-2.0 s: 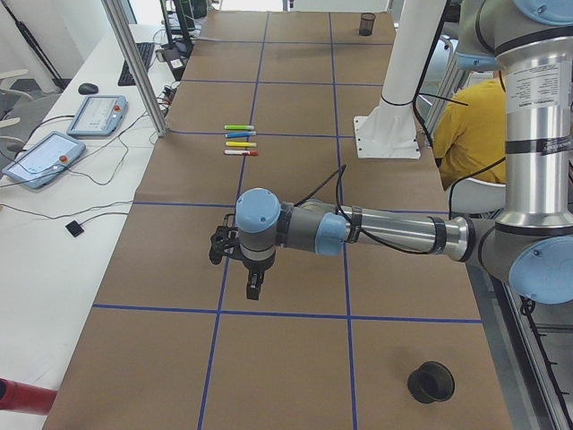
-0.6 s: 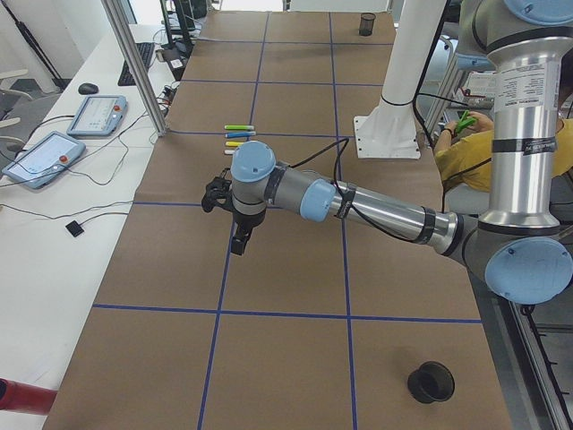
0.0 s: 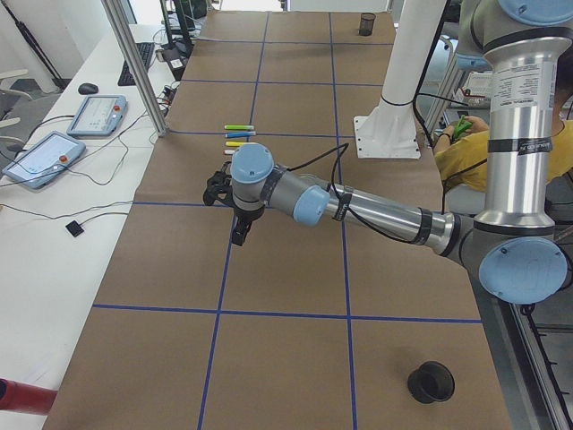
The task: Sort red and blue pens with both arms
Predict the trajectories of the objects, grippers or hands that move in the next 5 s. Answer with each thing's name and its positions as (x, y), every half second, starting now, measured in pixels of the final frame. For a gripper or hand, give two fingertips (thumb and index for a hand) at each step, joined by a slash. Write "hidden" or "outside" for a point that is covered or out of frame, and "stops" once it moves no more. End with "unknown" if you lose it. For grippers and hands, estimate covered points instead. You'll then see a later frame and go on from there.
robot's left gripper: (242, 239)/(254, 213) (247, 206)/(257, 183) (257, 179)/(263, 158) (259, 164)/(263, 146) (255, 155)/(258, 140) (254, 155)/(257, 144) (254, 156)/(256, 149) stops
robot's right gripper: (284, 9)/(281, 2) (279, 12)/(277, 5) (271, 30)/(271, 23) (269, 42)/(270, 33) stops

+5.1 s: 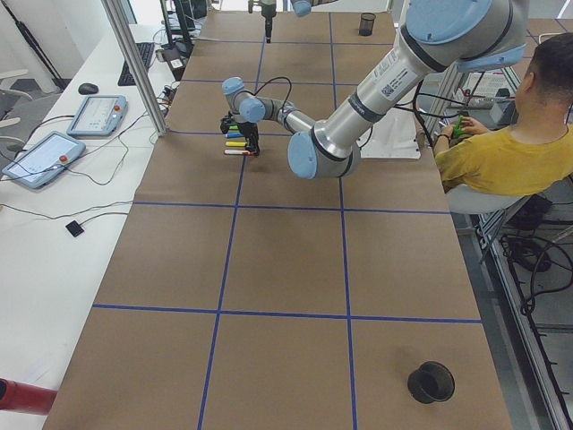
white pen with red cap: (241, 153) (241, 150) (241, 148) (246, 146) (257, 146) (274, 168) (298, 201) (331, 243) (374, 284) (406, 321) (428, 354)
robot's left gripper: (257, 156)/(258, 153) (258, 156)/(259, 153) (258, 154)/(259, 151) (260, 149)/(260, 146) (274, 151)/(275, 148) (293, 172)/(295, 170) (317, 213)/(319, 211) (355, 256)/(359, 253) (402, 295)/(406, 291) (431, 327)/(435, 324) (461, 375)/(465, 371)

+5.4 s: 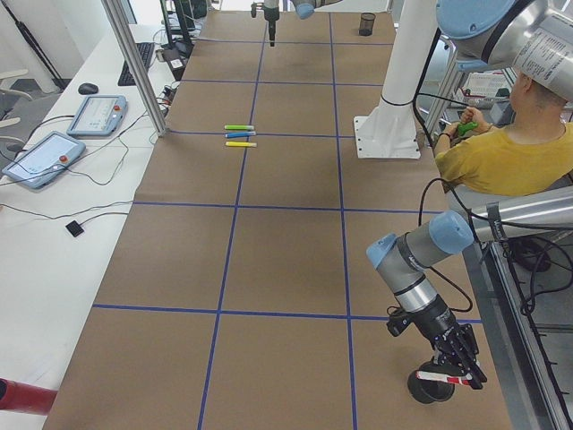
green handheld tool: (466, 128) (475, 120) (485, 113) (491, 109) (491, 110) (491, 111) (491, 112) (486, 115) (477, 119) (479, 122) (480, 124)
hand on the right: (470, 125)/(463, 116) (481, 118)/(473, 109) (492, 111)/(483, 101) (498, 108)/(488, 98) (499, 110)/(488, 100) (499, 111)/(488, 101) (499, 111)/(487, 102) (494, 114)/(482, 104) (486, 117)/(473, 109) (484, 118)/(471, 110) (481, 119)/(470, 111)
robot's left gripper: (480, 389)/(483, 384) (488, 381)/(491, 375) (492, 395)/(495, 389) (486, 398)/(488, 392) (486, 406)/(489, 399) (485, 402)/(487, 396) (474, 406)/(485, 380) (463, 402)/(478, 368) (440, 366)/(455, 334) (400, 323)/(411, 293) (360, 311)/(369, 280)

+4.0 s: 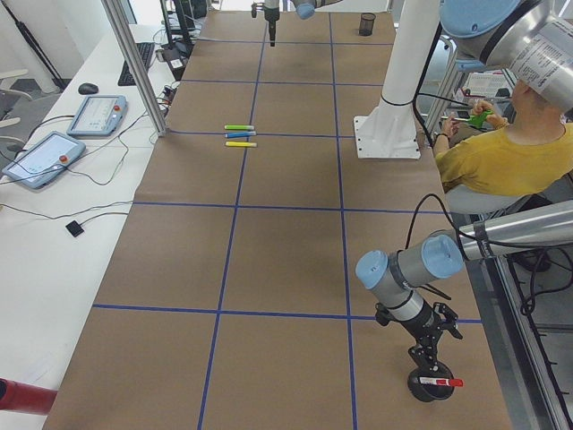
robot's left gripper: (442, 370)/(458, 339) (404, 325)/(415, 295) (363, 312)/(373, 281) (324, 300)/(332, 268) (305, 310)/(313, 278) stops
robot's right gripper: (274, 47)/(274, 38) (274, 47)/(274, 38) (273, 48)/(273, 40) (273, 62)/(273, 54) (272, 81)/(272, 73) (261, 98)/(260, 89) (247, 114)/(247, 103) (247, 121)/(246, 113) (253, 130)/(252, 122) (256, 134)/(254, 127) (256, 136)/(254, 130)

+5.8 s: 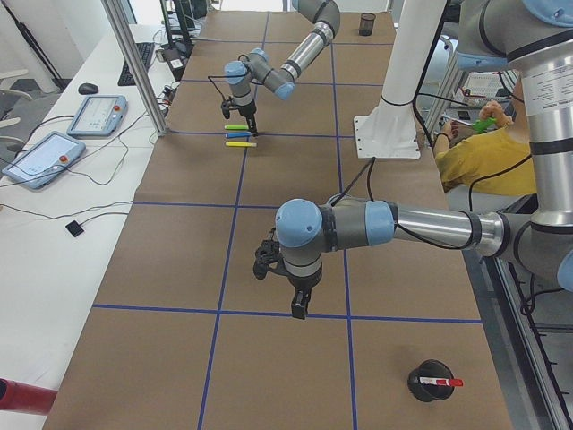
blue pen: (240, 134) (240, 134) (240, 134) (239, 134) (238, 134) (236, 129) (236, 114) (247, 92) (265, 73) (282, 53) (301, 33)
robot's left gripper: (303, 312)/(311, 280) (304, 313)/(312, 280) (304, 313)/(312, 280) (304, 313)/(312, 280) (304, 313)/(312, 280) (305, 314)/(312, 281) (295, 316)/(302, 283) stops
robot's right gripper: (257, 137)/(256, 132) (257, 138)/(256, 133) (257, 138)/(257, 133) (257, 137)/(257, 133) (257, 136)/(256, 134) (252, 133)/(252, 131) (253, 118)/(252, 116) (264, 95)/(264, 93) (277, 72)/(276, 70) (291, 53)/(290, 52) (314, 29)/(312, 28)

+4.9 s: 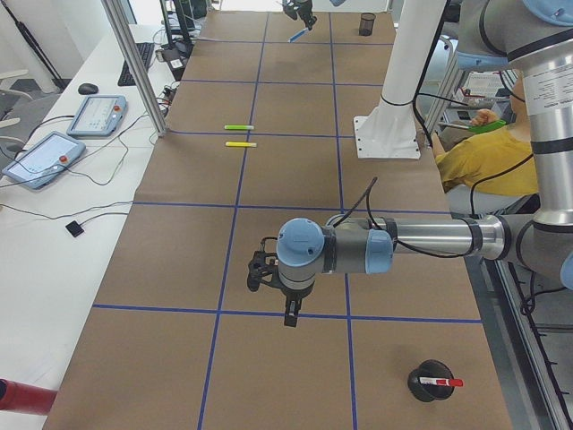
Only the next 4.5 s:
blue pen: (298, 35) (323, 18) (340, 10) (351, 6) (362, 3) (366, 3) (368, 4) (368, 9) (368, 15) (367, 21)
robot's right gripper: (311, 32)/(309, 30) (336, 11)/(334, 9) outside outside outside outside outside outside stops

